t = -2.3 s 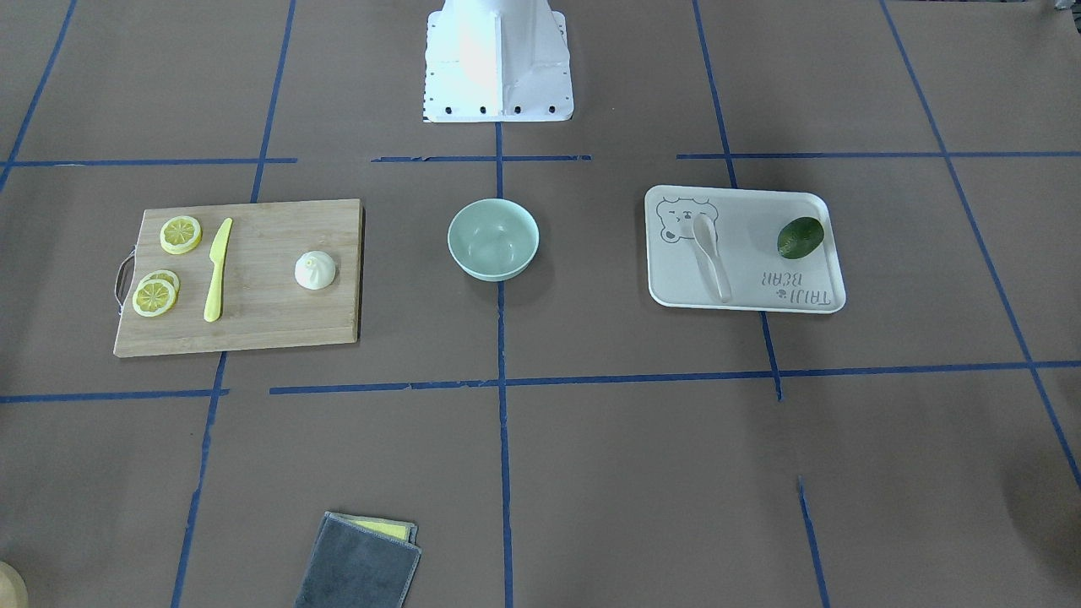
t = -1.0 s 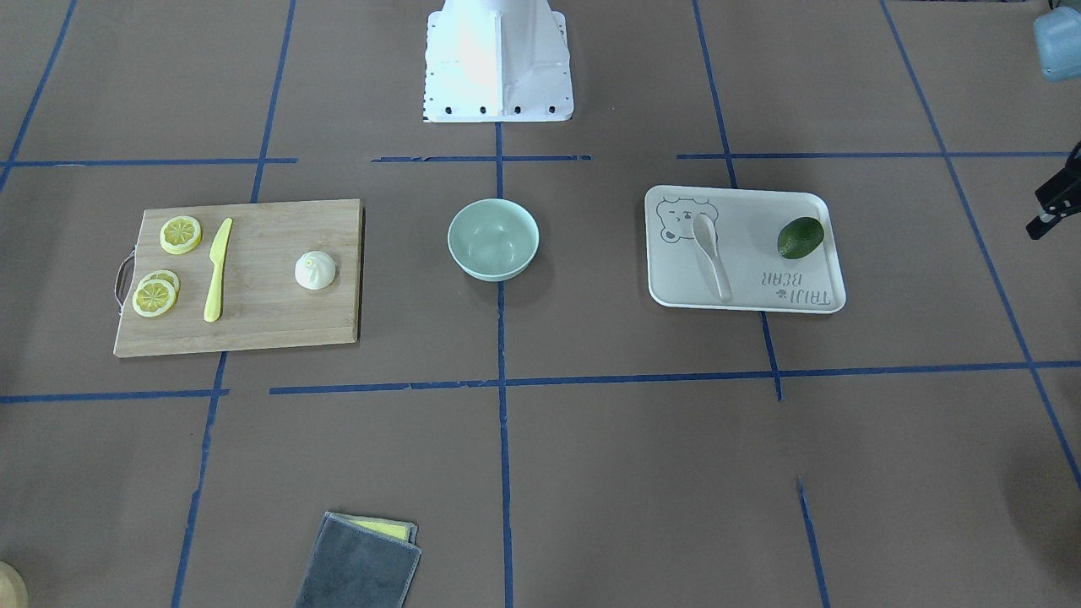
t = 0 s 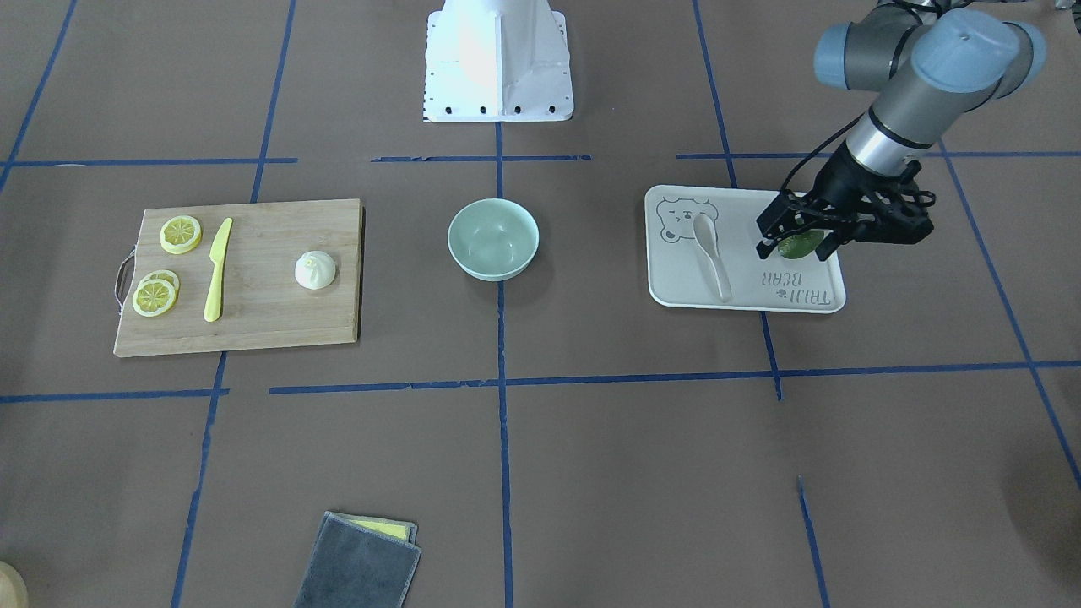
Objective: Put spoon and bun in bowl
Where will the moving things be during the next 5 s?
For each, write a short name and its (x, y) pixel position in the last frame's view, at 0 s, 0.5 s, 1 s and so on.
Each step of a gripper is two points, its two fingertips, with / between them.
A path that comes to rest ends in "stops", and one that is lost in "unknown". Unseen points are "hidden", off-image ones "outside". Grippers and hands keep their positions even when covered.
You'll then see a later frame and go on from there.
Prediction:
white soup spoon: (711, 253) (711, 253) (711, 253) (711, 253) (711, 253) (711, 253) (709, 248) (690, 233) (644, 225) (611, 221) (595, 226)
robot's left gripper: (823, 258)/(768, 255) (771, 271)/(718, 271) (749, 274)/(701, 276) (742, 271)/(700, 273) (735, 269)/(700, 270) (724, 270)/(709, 271) (723, 262)/(713, 262) (696, 245)/(687, 246) (642, 236)/(633, 238) (621, 238)/(611, 239) (609, 245)/(600, 247)
robot's right gripper: outside outside outside outside (16, 274)/outside (77, 272)/(10, 272) (161, 277)/(96, 276) (255, 275)/(195, 274) (321, 262)/(262, 262) (342, 265)/(285, 265) (336, 270)/(290, 270)

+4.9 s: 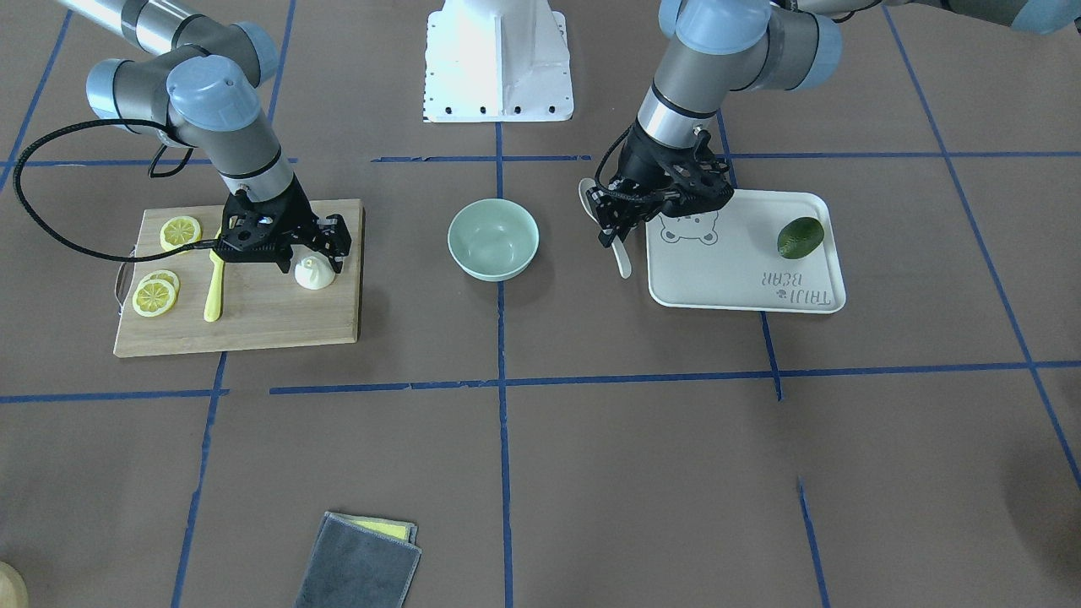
white soup spoon: (605, 225) (560, 232) (531, 244) (512, 258) stops
round white bun: (316, 270) (313, 273) (310, 276) (307, 281) (334, 277) (386, 262) (460, 233) (465, 239) (471, 244) stops
robot's left gripper: (615, 243)/(605, 244) (563, 251)/(554, 254) (526, 241)/(517, 243) (512, 241)/(499, 244) (558, 255)/(507, 267) (643, 260)/(586, 267) (756, 261)/(691, 269) (872, 270)/(799, 277) (1004, 273)/(921, 275) outside/(1050, 267) outside
robot's right gripper: (338, 269)/(288, 269) (324, 274)/(301, 274) (312, 279)/(300, 279) (312, 281)/(300, 281) (329, 279)/(316, 280) (395, 261)/(383, 263) (467, 231)/(455, 232) (493, 225)/(465, 228) (511, 215)/(455, 221) (462, 225)/(402, 229) (314, 252)/(244, 260)

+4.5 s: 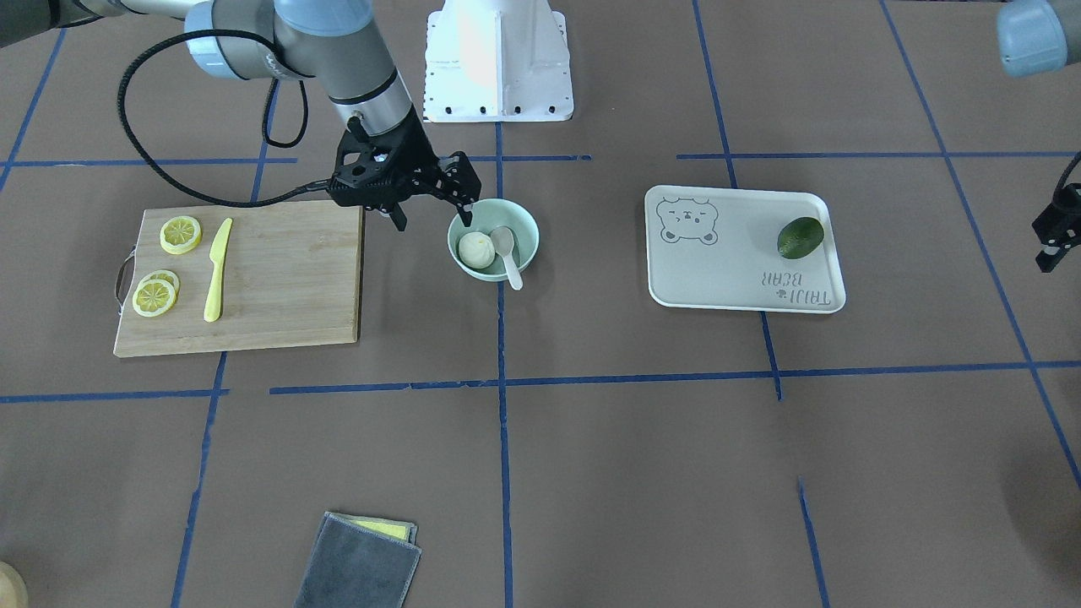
robot's left gripper: outside/(1047, 267) outside outside outside outside outside outside outside outside outside outside
robot's right gripper: (465, 225)/(404, 229) (318, 251)/(249, 259) (97, 281)/(18, 294) outside outside outside outside stops

